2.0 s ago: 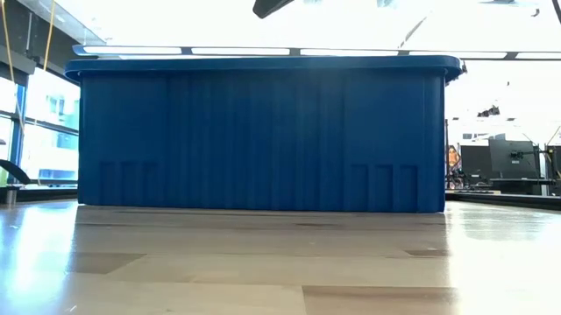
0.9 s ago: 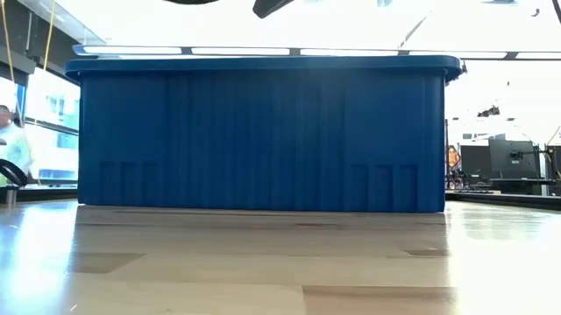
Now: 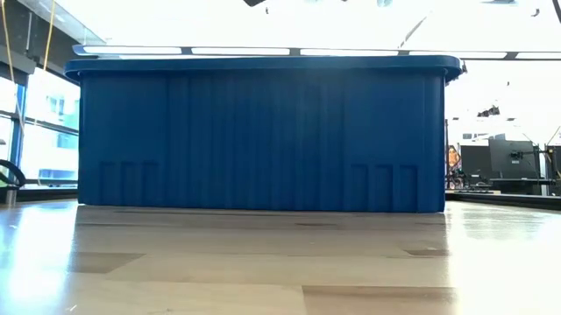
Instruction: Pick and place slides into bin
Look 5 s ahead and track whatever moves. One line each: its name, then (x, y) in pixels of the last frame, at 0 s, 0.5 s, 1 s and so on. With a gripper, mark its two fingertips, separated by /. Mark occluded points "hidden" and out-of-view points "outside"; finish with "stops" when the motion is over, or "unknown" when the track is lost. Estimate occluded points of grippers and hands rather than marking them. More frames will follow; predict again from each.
black slide sandal: hidden (247, 2) (246, 3) (247, 10) (262, 44) hidden hidden hidden hidden hidden hidden
robot's left gripper: outside outside outside outside (259, 44)/(259, 44) (241, 133)/(240, 134) (247, 123)/(242, 126) (244, 14)/(237, 13) outside outside outside
robot's right gripper: (245, 1)/(245, 1) (251, 9)/(251, 9) (292, 22)/(292, 22) outside outside outside outside outside outside outside outside

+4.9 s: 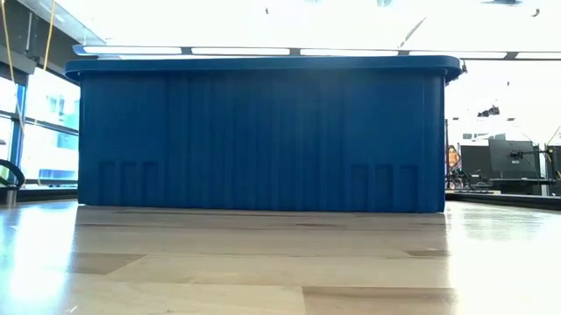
robot's right gripper: outside outside outside outside outside outside (503, 7)/(503, 7) (499, 18)/(499, 18) stops

